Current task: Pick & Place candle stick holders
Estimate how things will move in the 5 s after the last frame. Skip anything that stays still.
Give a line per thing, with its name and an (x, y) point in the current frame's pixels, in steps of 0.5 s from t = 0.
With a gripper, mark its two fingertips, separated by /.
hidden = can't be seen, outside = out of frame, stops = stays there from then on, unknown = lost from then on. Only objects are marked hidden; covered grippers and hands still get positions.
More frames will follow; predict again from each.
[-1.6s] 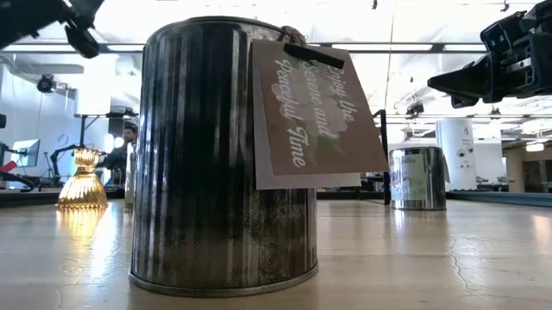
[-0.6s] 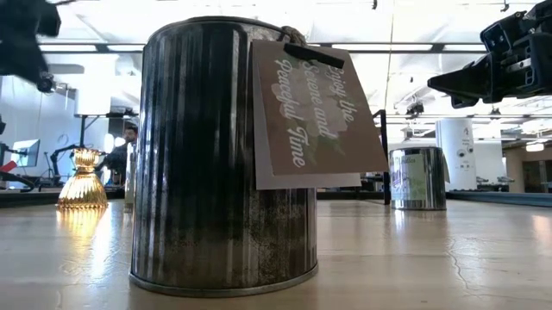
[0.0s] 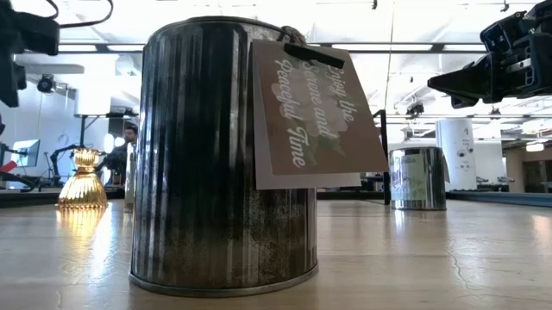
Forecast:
pale blue ribbed glass candlestick holder: hidden hidden hidden hidden hidden hidden hidden hidden (0, 185) (10, 164) (81, 128)
robot's left gripper: (8, 100)/(5, 87) (42, 52)/(20, 26) outside outside outside outside outside outside (9, 136)/outside (28, 121)/outside (112, 75)/(80, 65)

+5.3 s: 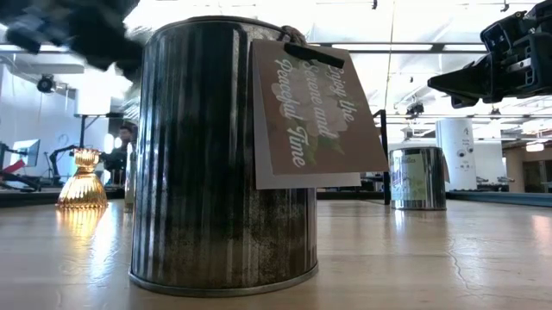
robot's left gripper: (173, 43)/(159, 32) (226, 18)/(227, 10) (255, 60)/(259, 56) (263, 94)/(267, 91) (262, 110)/(267, 108) (265, 111)/(270, 109) (264, 112)/(269, 110) (261, 113)/(269, 109) (259, 106)/(267, 101) (226, 80)/(232, 75) (137, 65)/(142, 54)

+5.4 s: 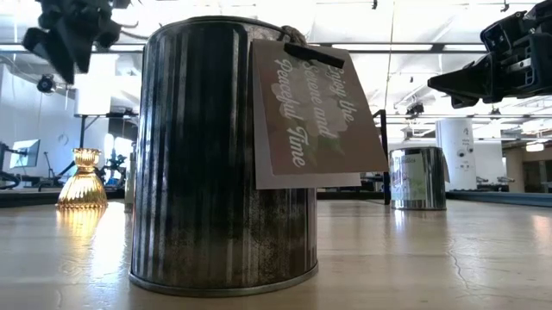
gold ribbed glass candlestick holder: (83, 179) (83, 179) (83, 179) (83, 179) (79, 172) (118, 107) hidden hidden hidden hidden hidden
robot's left gripper: (67, 79)/(80, 67) (35, 118)/(50, 109) (60, 135)/(77, 132) (65, 157)/(83, 155) (84, 154)/(86, 154) (93, 87)/(94, 85) (186, 35)/(187, 33) (203, 66)/(204, 65) (207, 95)/(209, 93) (211, 101)/(212, 100) (212, 105)/(213, 104)

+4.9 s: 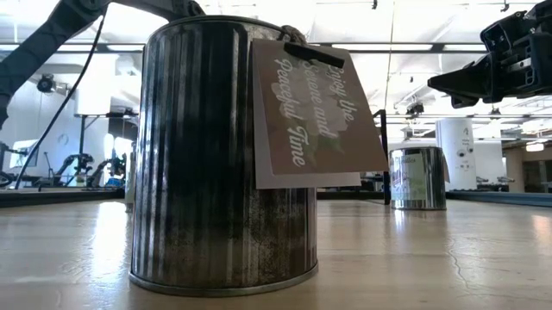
robot's left gripper: (212, 105)/(213, 104) (210, 108)/(214, 105) (214, 108)/(218, 105) (215, 107)/(219, 103) (214, 92)/(218, 88) (192, 24)/(195, 20) outside (154, 50)/(159, 45) (129, 109)/(139, 103) (122, 164)/(137, 154) (128, 179)/(122, 160)

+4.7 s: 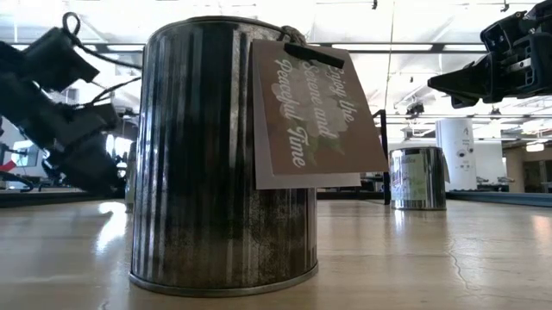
robot's left gripper: (112, 188)/(122, 176) (129, 181)/(123, 164) (143, 175)/(133, 160) (154, 176)/(139, 172) (160, 175)/(146, 172) (173, 157)/(164, 150) (173, 169)/(165, 165) (181, 177)/(177, 170) (188, 175)/(184, 171) (217, 125)/(225, 114) (230, 71)/(251, 62)
robot's right gripper: (430, 82)/(428, 83) (430, 82)/(428, 83) (430, 82)/(428, 83) (430, 82)/(428, 83) (425, 87)/(424, 88) (420, 95)/(420, 95) stops

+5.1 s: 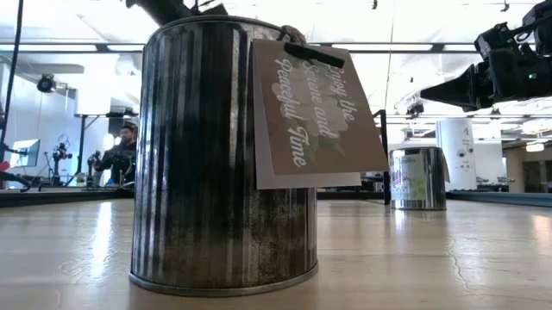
robot's left gripper: (225, 74)/(247, 66) (211, 90)/(237, 87) (202, 105)/(230, 102) (200, 109)/(228, 106) (202, 111)/(231, 107) (202, 111)/(232, 107) (198, 103)/(228, 102) (201, 89)/(231, 87) (196, 57)/(224, 54) (209, 6)/outside (204, 36)/outside

